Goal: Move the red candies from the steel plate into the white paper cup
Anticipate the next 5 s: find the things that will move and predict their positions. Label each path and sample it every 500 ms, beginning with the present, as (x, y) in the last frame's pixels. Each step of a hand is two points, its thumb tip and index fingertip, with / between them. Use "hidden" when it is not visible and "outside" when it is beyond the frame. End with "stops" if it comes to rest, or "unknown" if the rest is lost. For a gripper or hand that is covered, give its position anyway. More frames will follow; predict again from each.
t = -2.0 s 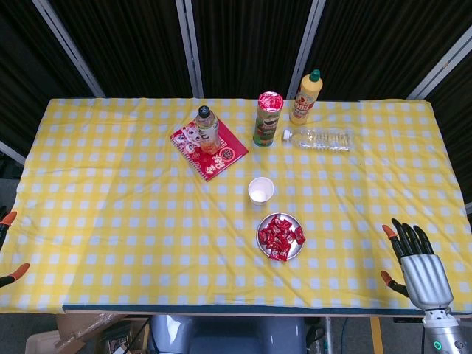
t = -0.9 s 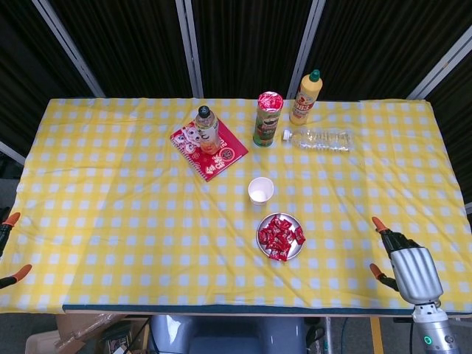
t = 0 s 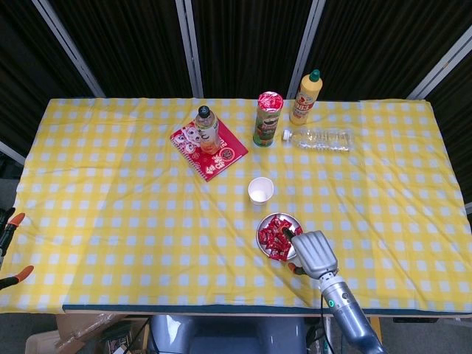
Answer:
red wrapped candy: (280, 236) (280, 236) (280, 236) (280, 236) (279, 240) (279, 237) (280, 222) (271, 205) (263, 195) hidden hidden
red wrapped candy: (299, 235) hidden hidden hidden (308, 221) (308, 221) hidden hidden (308, 221) stops
right robot hand: (290, 265)/(283, 229) (281, 260)/(274, 221) (278, 255)/(270, 216) (278, 254)/(271, 223) (277, 249)/(276, 235) (275, 240)/(277, 235) (276, 224)/(276, 220) (266, 206)/(268, 204) (255, 191)/(258, 189) (250, 189)/(251, 177) (255, 208)/(251, 181)

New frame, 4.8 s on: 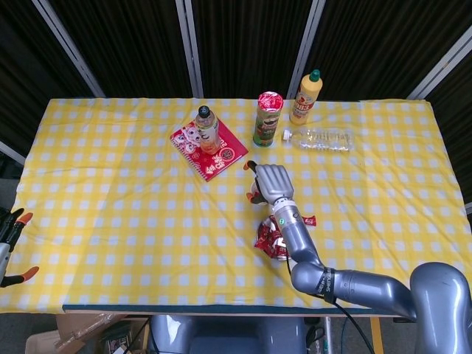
red wrapped candy: (270, 237) (270, 237) (270, 237) (270, 237) (271, 234) (273, 232) (274, 232) (272, 234) (277, 228) (277, 210) (267, 196)
red wrapped candy: (286, 252) hidden hidden hidden hidden hidden hidden hidden (299, 249) stops
right robot hand: (248, 194)/(245, 168) (265, 228)/(260, 200) (278, 256)/(269, 223) (273, 260)/(262, 217) (272, 255)/(266, 217) (276, 252)/(272, 224) (280, 245)/(278, 226) (278, 236)/(278, 232) (279, 233)/(281, 227) (280, 212)/(281, 208) (271, 200)/(272, 194)

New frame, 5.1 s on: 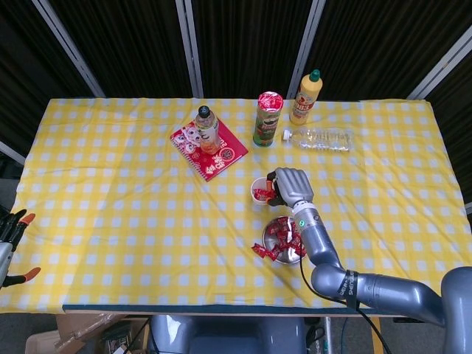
right robot hand: (268, 198)/(270, 191) (262, 193)/(264, 187) (263, 194)/(265, 187) (265, 195)/(267, 187) (262, 197)/(262, 181) (257, 196)/(257, 156) (265, 210)/(263, 169) (292, 236)/(287, 201) (296, 254)/(292, 225) (297, 257)/(296, 235) (296, 254)/(297, 241)

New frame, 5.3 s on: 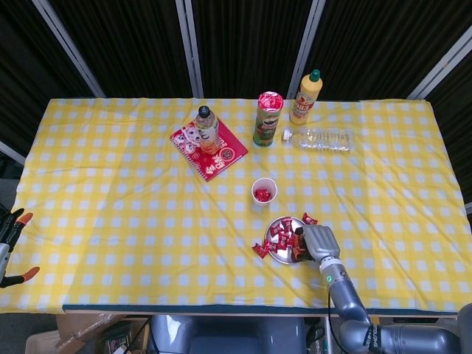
red wrapped candy: (298, 250) (291, 233) (279, 208) (266, 195) stops
red wrapped candy: (282, 241) (282, 241) (282, 241) (282, 241) (282, 241) (282, 241) (282, 241) (282, 242) (280, 242) (278, 223) (271, 202)
right robot hand: (294, 251)/(296, 246) (288, 234)/(290, 228) (277, 211)/(278, 204) (263, 195)/(262, 185) (259, 200)/(255, 177) (281, 230)/(276, 206) (286, 244)/(282, 221) (285, 250)/(283, 230) (283, 248)/(283, 236) (280, 229)/(280, 218) (272, 208)/(272, 197)

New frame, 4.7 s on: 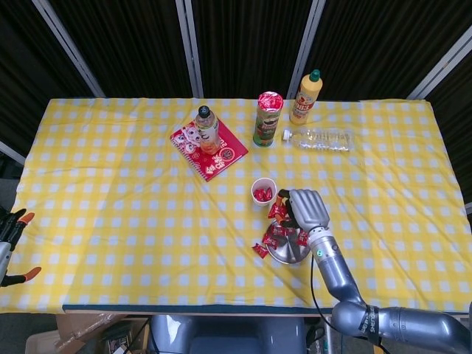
red wrapped candy: (277, 211) (267, 194) (264, 190) stops
right robot hand: (278, 217)/(278, 205) (267, 201)/(267, 189) (264, 195)/(261, 182) (263, 197)/(260, 171) (261, 206)/(258, 174) (282, 239)/(277, 215) (290, 245)/(288, 224) (298, 246)/(294, 225) (301, 248)/(298, 223) (302, 249)/(299, 223) (303, 249)/(305, 232)

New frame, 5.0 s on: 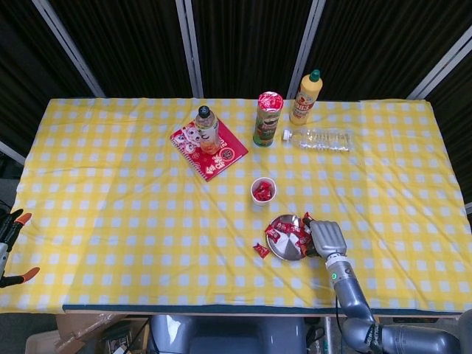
red wrapped candy: (304, 241) (305, 246) (300, 233) (288, 213) (271, 192) (262, 193) stops
right robot hand: (303, 249)/(305, 232) (302, 251)/(304, 241) (298, 237)/(299, 228) (288, 218)/(288, 208) (268, 197)/(270, 187) (262, 195)/(259, 169) (277, 221)/(273, 196) (290, 244)/(285, 220) (285, 247)/(282, 226) (287, 247)/(288, 235) (285, 246)/(285, 234)

